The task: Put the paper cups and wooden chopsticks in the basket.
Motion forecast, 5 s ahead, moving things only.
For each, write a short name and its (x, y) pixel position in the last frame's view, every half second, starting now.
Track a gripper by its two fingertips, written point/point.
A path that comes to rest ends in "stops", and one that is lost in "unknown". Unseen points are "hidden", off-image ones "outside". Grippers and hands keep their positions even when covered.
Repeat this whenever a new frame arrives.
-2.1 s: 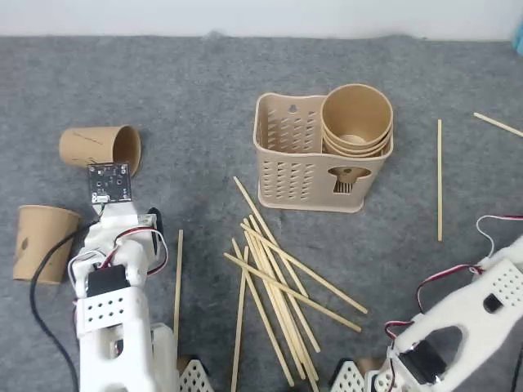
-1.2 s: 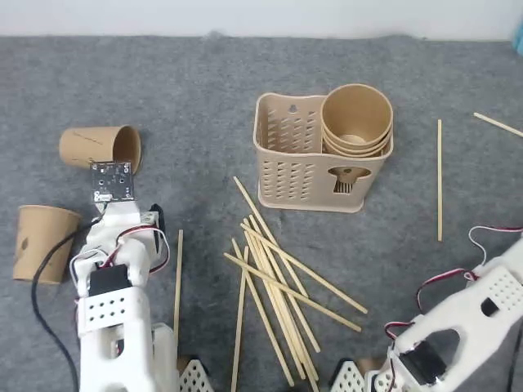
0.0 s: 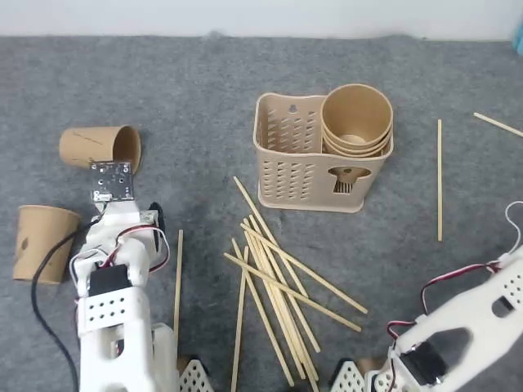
wooden chopstick: (507, 127) (507, 128) (507, 129) (507, 129) (507, 129) (507, 129) (490, 125) (472, 117) (397, 132) (402, 135) (402, 135)
wooden chopstick: hidden hidden hidden hidden hidden hidden hidden hidden hidden (493, 137) (496, 176)
right gripper: outside outside outside outside outside outside outside outside outside (496, 157)/(503, 158) (496, 181)/(504, 184)

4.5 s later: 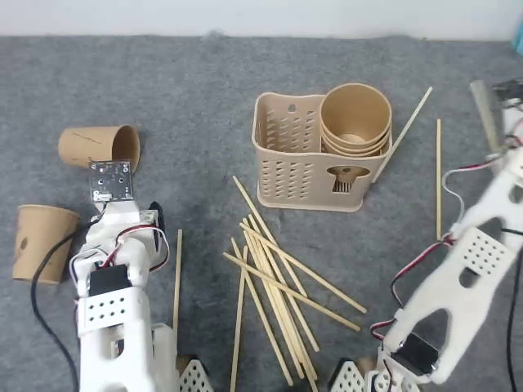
wooden chopstick: (402, 135) (402, 135) (402, 135) (402, 135) (402, 135) (402, 136) (403, 143) (404, 150) (425, 198) (438, 239) (420, 251)
wooden chopstick: (493, 137) (496, 176) (499, 207) (499, 207) (499, 207) (499, 207) (499, 207) (499, 207) hidden hidden (499, 207)
left gripper: (147, 221)/(155, 220) (147, 221)/(155, 220) (147, 221)/(155, 220) (147, 221)/(155, 220) (147, 221)/(155, 220) (146, 219)/(154, 218) (146, 219)/(154, 218) (146, 219)/(154, 218) (146, 219)/(154, 218) (145, 218)/(153, 217) (137, 212)/(145, 210)
right gripper: (496, 157)/(503, 158) (496, 181)/(504, 184) (491, 195)/(501, 199) (457, 167)/(470, 173) (401, 146)/(415, 154) (396, 141)/(410, 149) (398, 146)/(408, 152) (400, 150)/(405, 154) (420, 204)/(426, 207) (432, 249)/(440, 251) (415, 255)/(423, 258)

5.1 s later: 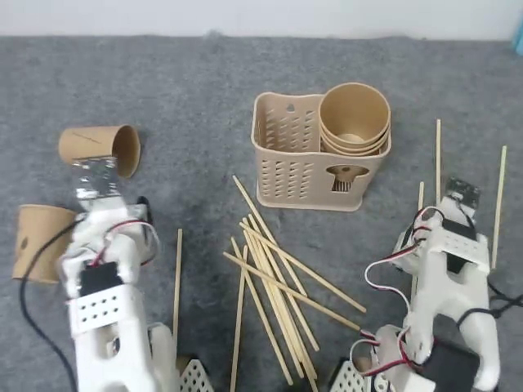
brown paper cup: (101, 149) (101, 149) (101, 149) (101, 149) (101, 149) (103, 147) (120, 147) (158, 137) (207, 95) (273, 49) (332, 65)
left gripper: (136, 211)/(144, 209) (88, 169)/(96, 167) (95, 166)/(114, 163) (102, 162)/(131, 159) (102, 159)/(130, 157) (104, 156)/(119, 156) (116, 159)/(124, 158) (142, 148)/(150, 146) (173, 104)/(180, 101) (223, 58)/(231, 53) (288, 72)/(296, 68)

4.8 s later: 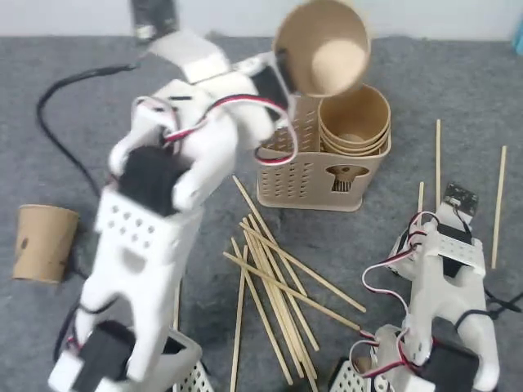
brown paper cup: (324, 51) (344, 87) (360, 117) (357, 121) (356, 123) stops
left gripper: (275, 57)/(283, 52) (308, 94)/(315, 92) (334, 126)/(347, 130) (336, 136)/(379, 157) (343, 138)/(388, 160) (354, 133)/(381, 147) (365, 129)/(375, 133) (289, 125)/(296, 126) (191, 120)/(199, 120) (93, 115)/(103, 115) (45, 159)/(59, 157)

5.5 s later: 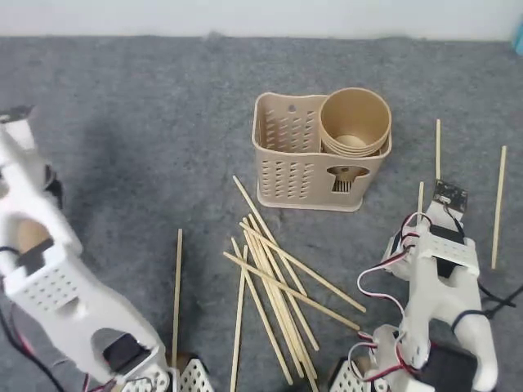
brown paper cup: (44, 243) (18, 265) (18, 290) (18, 315) (34, 320) (39, 325) hidden (186, 101) (266, 87) (325, 81) (351, 83)
left gripper: (39, 206)/(57, 203) (13, 249)/(34, 245) (7, 268)/(24, 262) (1, 287)/(14, 279) (29, 284)/(49, 286) (34, 299)/(44, 296) (64, 276)/(73, 273) (148, 151)/(157, 148) (268, 82)/(278, 82) (337, 77)/(347, 78) (379, 84)/(388, 87)

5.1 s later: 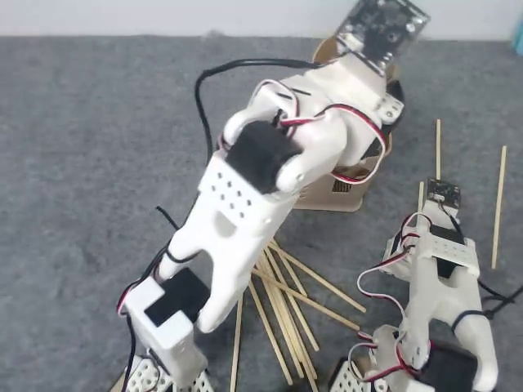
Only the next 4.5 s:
brown paper cup: (356, 83) (356, 103) (356, 118) stops
wooden chopstick: (439, 180) (439, 180) (439, 180) (439, 180) (439, 180) (439, 180) (439, 180) (446, 182) (463, 187) (481, 192)
left gripper: (387, 85)/(396, 88) (376, 91)/(393, 103) (327, 81)/(351, 98) (141, 45)/(167, 55) (66, 169)/(76, 165) (114, 235)/(124, 232) (123, 240)/(133, 238) stops
right gripper: (405, 260)/(418, 262) (405, 260)/(418, 262) (405, 260)/(418, 262) (403, 260)/(415, 263) (398, 264)/(410, 267) (427, 241)/(440, 245) (446, 187)/(460, 193) (436, 171)/(450, 176) (455, 182)/(467, 186) (474, 193)/(483, 196)

